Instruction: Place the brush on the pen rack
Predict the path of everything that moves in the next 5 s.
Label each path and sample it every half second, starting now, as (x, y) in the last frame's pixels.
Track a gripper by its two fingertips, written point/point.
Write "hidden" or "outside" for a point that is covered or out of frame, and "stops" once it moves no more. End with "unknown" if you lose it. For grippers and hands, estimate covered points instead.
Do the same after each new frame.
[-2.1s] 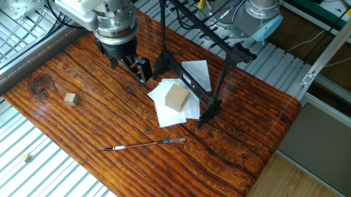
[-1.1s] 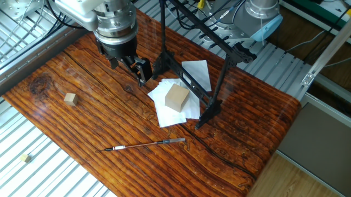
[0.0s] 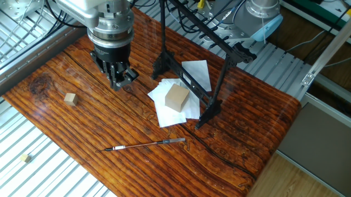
gripper: (116, 86)/(116, 86) (114, 87)/(114, 87) (114, 87)/(114, 87) (114, 87)/(114, 86) (116, 86)/(116, 86) (111, 86)/(111, 86) (92, 86)/(91, 85) (99, 99)/(98, 99) (103, 105)/(103, 105) (106, 111)/(105, 111) (98, 114)/(97, 114)

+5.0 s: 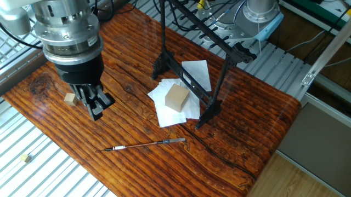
gripper: (97, 114)/(97, 114) (95, 112)/(94, 112) (99, 119)/(99, 119) (103, 129)/(102, 129) (104, 130)/(104, 130) (109, 125)/(108, 125) (111, 123)/(111, 122) (123, 116)/(123, 116) (131, 112)/(131, 112) (130, 113)/(130, 112) (128, 117)/(128, 117)

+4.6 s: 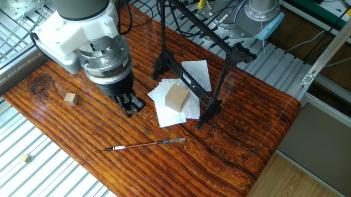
gripper: (130, 113)/(130, 112) (128, 118)/(128, 118) (125, 126)/(124, 126) (119, 129)/(119, 128) (122, 134)/(120, 132) (127, 145)/(126, 144) (132, 151)/(131, 150) (129, 149)/(128, 148) (130, 150)/(130, 150) (131, 152)/(131, 152) (128, 149)/(128, 149)

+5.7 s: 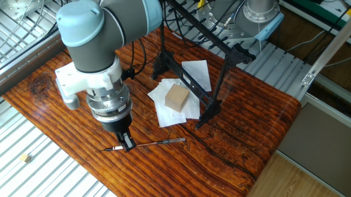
gripper: (128, 149)/(128, 149) (128, 145)/(128, 144) (127, 140)/(127, 139) (128, 141)/(127, 140) (131, 145)/(127, 139) (134, 145)/(130, 140) (136, 149)/(131, 143) (134, 152)/(129, 146) stops

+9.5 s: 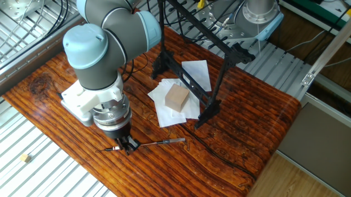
black pen rack: (196, 62) (196, 62) (196, 62) (196, 62) (192, 62) (187, 63) (184, 63) stops
gripper: (130, 153)/(124, 147) (132, 156)/(125, 150) (132, 156)/(126, 151) (131, 156)/(125, 150) (131, 154)/(124, 149) (130, 153)/(123, 148) (128, 152)/(121, 147) (126, 152)/(119, 146) (122, 149)/(115, 144) stops

